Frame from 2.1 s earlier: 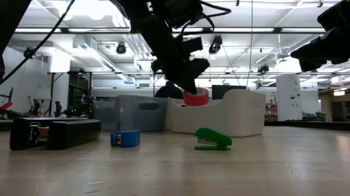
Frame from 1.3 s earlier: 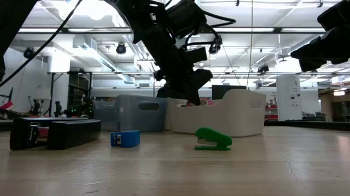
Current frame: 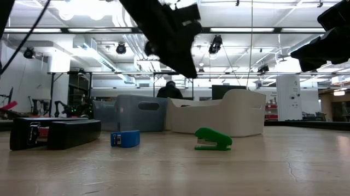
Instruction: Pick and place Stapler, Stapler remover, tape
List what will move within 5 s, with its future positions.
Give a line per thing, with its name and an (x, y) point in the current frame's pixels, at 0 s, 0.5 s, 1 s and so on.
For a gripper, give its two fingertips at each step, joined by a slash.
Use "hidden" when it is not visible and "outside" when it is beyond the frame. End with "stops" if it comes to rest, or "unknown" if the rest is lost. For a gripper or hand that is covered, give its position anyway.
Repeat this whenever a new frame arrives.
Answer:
small green stapler: (213, 139) (213, 139) (213, 139) (213, 139) (213, 139) (213, 140) (211, 141) (206, 138) (199, 130) (174, 113) (144, 95)
robot's left gripper: (188, 74)/(193, 74) (155, 61)/(156, 60) (125, 68)/(126, 66) (191, 69)/(201, 60) (206, 112)/(218, 113) (212, 137)/(225, 140) (211, 137)/(218, 140) (211, 138)/(216, 139) (209, 130)/(213, 131) (165, 71)/(168, 73) (141, 72)/(145, 73)

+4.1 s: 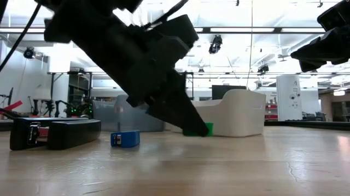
small green stapler: (197, 128) (168, 110) (138, 91) hidden hidden hidden hidden hidden hidden hidden hidden
robot's left gripper: (201, 125)/(205, 127) (156, 57)/(160, 59) (137, 82)/(141, 83) (126, 102)/(131, 103) (125, 101)/(133, 103) (143, 78)/(153, 77) (153, 52)/(164, 41) (155, 82)/(167, 70) (134, 115)/(147, 109) (130, 126)/(143, 121) (131, 142)/(144, 139)

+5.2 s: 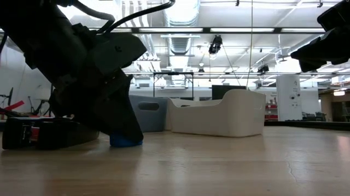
small blue stapler: (126, 139) (132, 119) (137, 68) (134, 81) hidden hidden hidden hidden hidden hidden hidden
grey translucent basket: (130, 114) (130, 114) (130, 114) (130, 114) (130, 114) (130, 114) (126, 114) (123, 114) (122, 114) (124, 114) (129, 114)
robot's left gripper: (132, 142)/(140, 141) (141, 119)/(147, 118) (141, 60)/(146, 59) (136, 88)/(140, 88) (125, 105)/(130, 105) (127, 106)/(134, 106) (135, 97)/(144, 97) (132, 80)/(141, 76) (89, 95)/(98, 95) (84, 113)/(94, 116) (95, 109)/(103, 113)

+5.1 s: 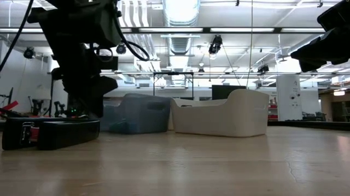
large black stapler: (51, 133) (51, 133) (51, 133) (51, 133) (57, 132) (81, 119) (123, 81) (134, 69) (128, 84) (125, 108) (124, 117)
robot's left gripper: (94, 110)/(102, 114) (78, 106)/(89, 103) (45, 110)/(58, 104) (40, 128)/(51, 125) (49, 126)/(51, 125) (78, 111)/(80, 110) (119, 76)/(122, 74) (126, 61)/(129, 61) (120, 80)/(122, 80) (113, 99)/(116, 99) (114, 104)/(117, 104)

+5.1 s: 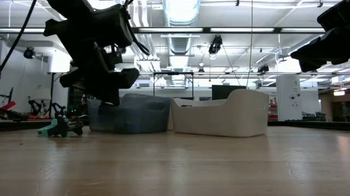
black staple remover: (66, 127) (66, 127) (66, 127) (66, 127) (66, 127) (66, 127) (66, 127) (63, 126) (90, 97) (138, 55) (163, 69)
robot's left gripper: (115, 102)/(119, 103) (120, 90)/(128, 90) (89, 90)/(87, 88) (64, 112)/(58, 114) (68, 115)/(63, 117) (67, 120)/(62, 123) (67, 120)/(63, 122) (67, 120)/(67, 120) (98, 88)/(98, 88) (141, 42)/(141, 42) (166, 63)/(167, 62)

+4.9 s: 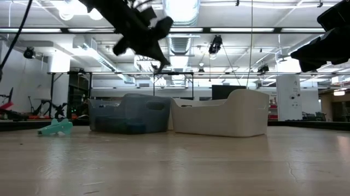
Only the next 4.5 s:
black staple remover: (162, 64) (165, 90) hidden hidden hidden hidden hidden hidden hidden hidden
robot's left gripper: (161, 57)/(162, 57) (166, 90)/(167, 90) (167, 98)/(168, 98) (167, 92)/(171, 90) (153, 56)/(156, 53) (94, 62)/(98, 61) (60, 95)/(65, 95) (52, 114)/(62, 114) (51, 121)/(61, 120) (57, 120)/(58, 120)

